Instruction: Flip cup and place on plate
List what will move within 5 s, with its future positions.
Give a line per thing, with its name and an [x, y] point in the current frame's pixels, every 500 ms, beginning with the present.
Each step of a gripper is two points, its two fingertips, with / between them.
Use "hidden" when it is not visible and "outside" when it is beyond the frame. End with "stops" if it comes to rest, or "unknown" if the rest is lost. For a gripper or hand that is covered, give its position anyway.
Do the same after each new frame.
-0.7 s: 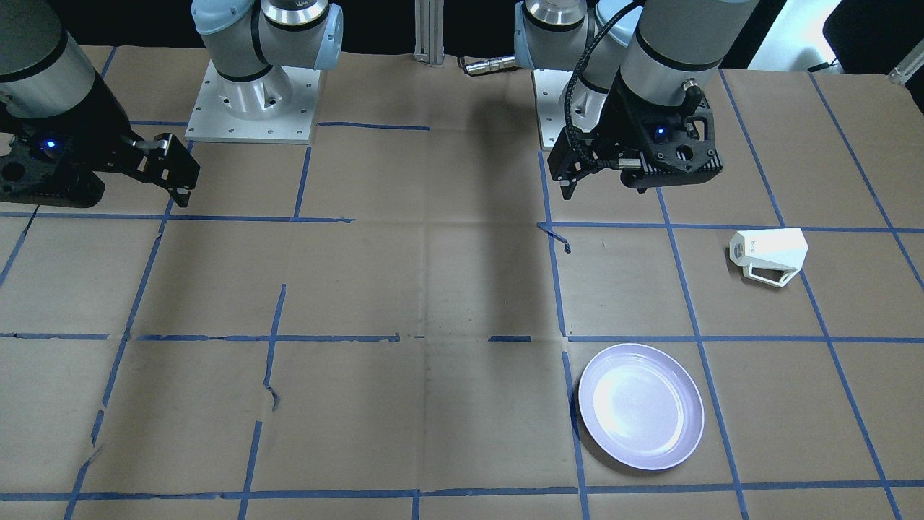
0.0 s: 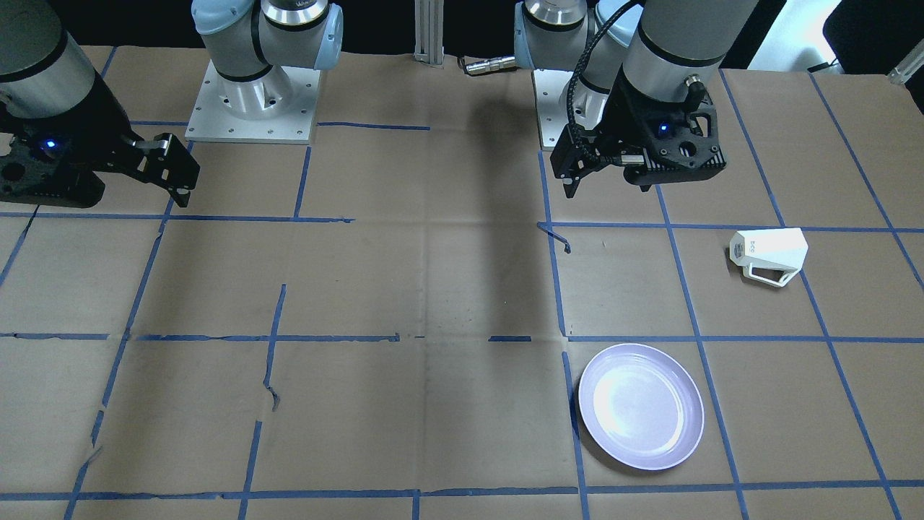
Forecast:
white faceted cup with handle: [768, 253] [768, 253] [768, 253] [768, 253] [768, 253] [768, 253] [768, 253] [768, 253] [768, 253] [785, 235] [809, 211]
robot's left gripper: [639, 187]/[571, 192] [719, 185]/[652, 188] [876, 169]/[816, 167] outside/[905, 151] [914, 191]/[876, 177] [847, 228]/[835, 205] [801, 244]/[802, 217] [783, 246]/[796, 219] [786, 247]/[794, 231] [796, 236]/[797, 235] [834, 200]/[835, 199]

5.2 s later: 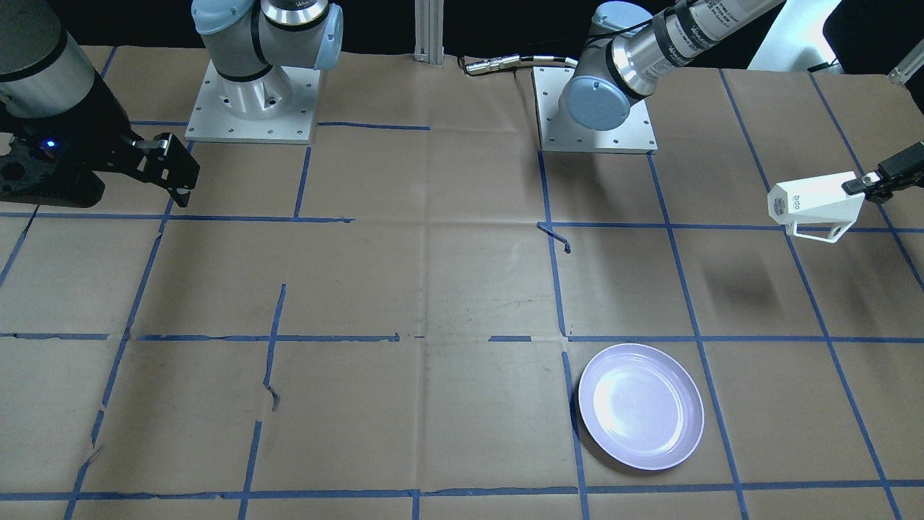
white faceted cup with handle: [816, 204] [785, 228] [755, 253] [725, 282] [699, 325] [673, 368] [660, 390] stops
robot's left gripper: [844, 190]/[845, 189] [851, 188]/[852, 187] [797, 218]/[796, 217] [705, 278]/[702, 278] [677, 348]/[675, 348] [645, 383]/[643, 383] [641, 395]/[637, 395] [675, 381]/[633, 383] [694, 285]/[626, 288] [639, 211]/[569, 214] [626, 185]/[556, 184]

